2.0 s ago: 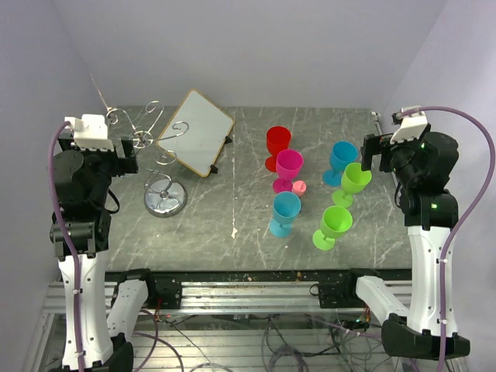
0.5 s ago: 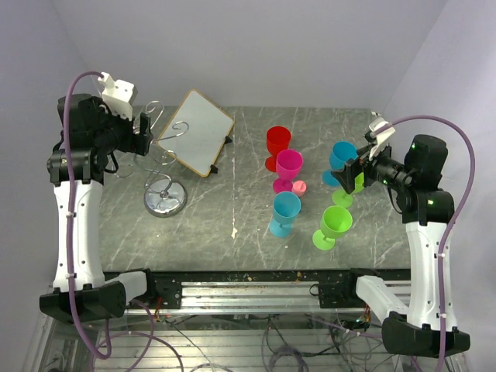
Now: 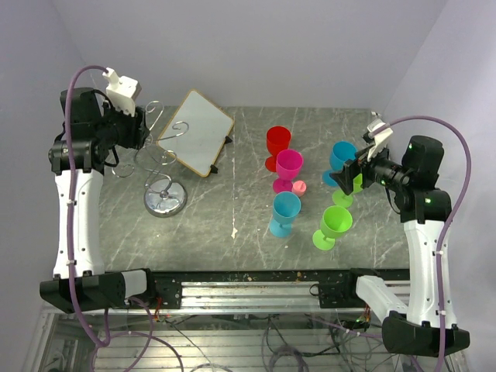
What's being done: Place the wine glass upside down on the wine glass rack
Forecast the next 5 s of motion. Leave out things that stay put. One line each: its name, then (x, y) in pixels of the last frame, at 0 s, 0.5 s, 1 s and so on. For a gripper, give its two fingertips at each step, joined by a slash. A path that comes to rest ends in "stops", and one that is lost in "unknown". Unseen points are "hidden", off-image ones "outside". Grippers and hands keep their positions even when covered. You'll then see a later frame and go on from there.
chrome wire wine glass rack: (153, 162) (157, 163) (164, 165) (176, 163) (188, 161) (192, 164) stops
pink plastic wine glass: (288, 170) (288, 170) (288, 170) (288, 170) (288, 170) (288, 170) (288, 170) (288, 170) (288, 170) (283, 170) (273, 168)
robot's left gripper: (136, 126)/(151, 132) (149, 130)/(149, 130) (158, 132)/(158, 132) (171, 130)/(171, 130) (186, 127)/(186, 127) (192, 133)/(192, 133) (187, 124)/(200, 133) (159, 116)/(187, 136) (151, 119)/(179, 138) (150, 117)/(178, 136) (143, 116)/(174, 134)
robot's right gripper: (330, 173)/(354, 154) (330, 173)/(354, 154) (330, 173)/(354, 154) (330, 171)/(354, 153) (332, 169)/(356, 150) (329, 163)/(354, 145) (323, 162)/(345, 144) (299, 158)/(316, 145) (295, 157)/(305, 150) (296, 158)/(298, 156) (280, 150)/(281, 150)

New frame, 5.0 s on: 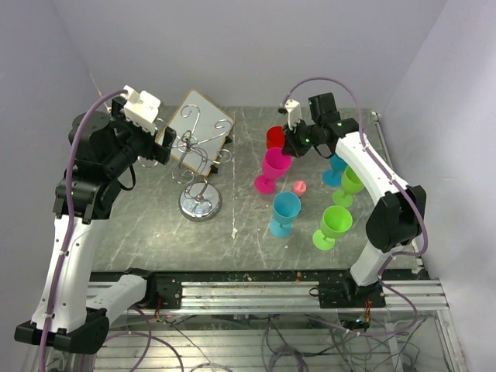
pink plastic wine glass: (274, 170) (277, 130) (308, 71) (283, 65) (266, 75) (261, 77) (259, 80) (243, 81) (183, 78) (80, 78) (95, 116)
robot's left gripper: (144, 116)/(174, 134) (145, 109)/(176, 124) (167, 86)/(194, 97) (206, 80)/(225, 88) (217, 80)/(231, 87) (223, 84)/(229, 86) (227, 88)/(227, 88) (214, 83)/(214, 83) (143, 71)/(143, 71) (33, 89)/(33, 89) (49, 111)/(49, 111)
robot's right gripper: (282, 153)/(282, 152) (294, 115)/(294, 114) (336, 61)/(338, 60) (313, 51)/(314, 50) (294, 60)/(295, 59) (289, 62)/(290, 61) (287, 65)/(287, 64) (284, 74)/(292, 63) (293, 87)/(317, 61) (296, 132)/(320, 111) (300, 145)/(324, 125)

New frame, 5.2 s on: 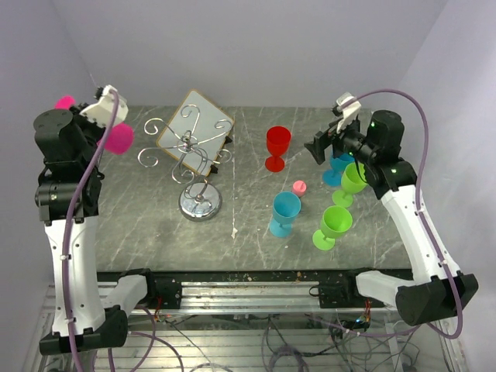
pink plastic wine glass: (101, 129) (129, 154) (155, 157) (164, 152) (163, 141) (160, 140) (158, 142) (158, 149) (160, 153) (160, 150) (159, 147)
robot's left gripper: (65, 117)/(65, 117) (110, 130)/(110, 130) (145, 131)/(145, 131) (157, 126)/(157, 126) (156, 116)/(156, 116) (150, 114)/(150, 114) (146, 118)/(146, 118) (147, 123)/(147, 123) (150, 129)/(151, 131) (151, 133)/(152, 140) (145, 132)/(147, 145)
robot's right gripper: (304, 144)/(328, 125) (299, 156)/(319, 137) (298, 158)/(316, 139) (298, 158)/(317, 138) (299, 158)/(317, 138) (299, 159)/(318, 139) (299, 160)/(317, 140) (299, 160)/(317, 140) (298, 161)/(316, 140) (300, 162)/(318, 141) (300, 174)/(316, 152)

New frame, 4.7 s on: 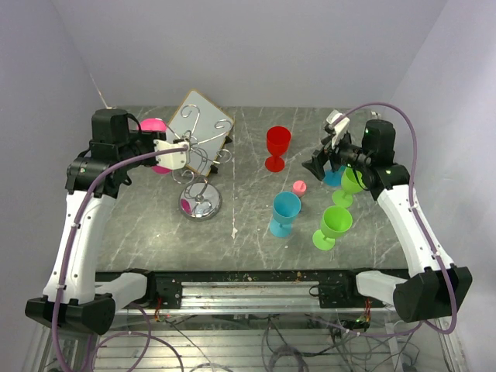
light blue plastic wine glass: (284, 213) (284, 213) (284, 213) (284, 213) (284, 213) (282, 206) (282, 170) (282, 125) (274, 105) (270, 96) (272, 99)
robot's left gripper: (150, 133)/(151, 143) (141, 130)/(144, 146) (132, 118)/(139, 146) (113, 97)/(137, 128) (108, 96)/(137, 124) (99, 93)/(135, 117) (107, 92)/(147, 110) (149, 89)/(180, 104) (182, 83)/(206, 95) (221, 93)/(239, 103) (238, 97)/(243, 101)
robot's right gripper: (303, 163)/(321, 142) (295, 181)/(309, 158) (286, 195)/(296, 171) (282, 198)/(290, 178) (286, 199)/(290, 187) (285, 193)/(285, 191) (281, 157)/(281, 155) (298, 100)/(299, 99) (295, 79)/(296, 78) (295, 79)/(296, 78) (300, 82)/(301, 80)

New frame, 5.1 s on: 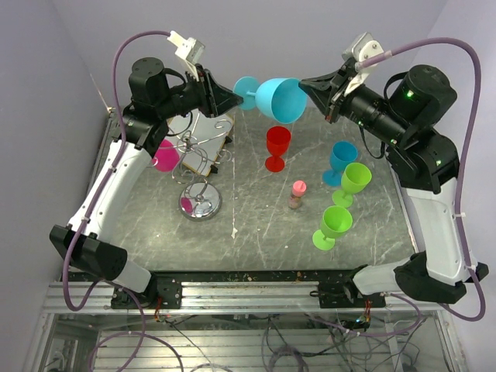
light blue plastic wine glass: (273, 99) (274, 101) (256, 97) (211, 81) (155, 67) (125, 84) (103, 106) (109, 115) (137, 114) (165, 112) (182, 118)
robot's left gripper: (239, 97)/(244, 100) (244, 100)/(244, 100) (220, 91)/(220, 91) (172, 78)/(172, 78) (111, 64)/(111, 64) (90, 71)/(90, 71) (77, 107)/(77, 107) (101, 89)/(101, 89) (146, 80)/(146, 80) (163, 89)/(163, 89) (168, 102)/(168, 102)
robot's right gripper: (300, 82)/(301, 80) (301, 84)/(302, 83) (300, 97)/(316, 78) (307, 115)/(339, 85) (288, 158)/(309, 130) (297, 174)/(315, 151) (296, 176)/(313, 152) (295, 178)/(312, 154) stops

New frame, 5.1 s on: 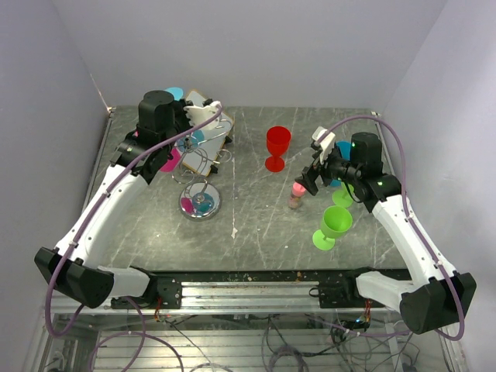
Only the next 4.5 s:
light blue plastic wine glass: (184, 119) (188, 129) (190, 131) (192, 133) (195, 136) (197, 130) (198, 125) (195, 129) (195, 133) (195, 133)
robot's left gripper: (169, 103)/(169, 103) (174, 110)/(174, 110) (177, 111)/(177, 111) (182, 112)/(182, 112) (190, 115)/(190, 115) (193, 107)/(193, 107) (186, 104)/(186, 104) (183, 108)/(183, 108) (184, 113)/(184, 113) (184, 114)/(184, 114)

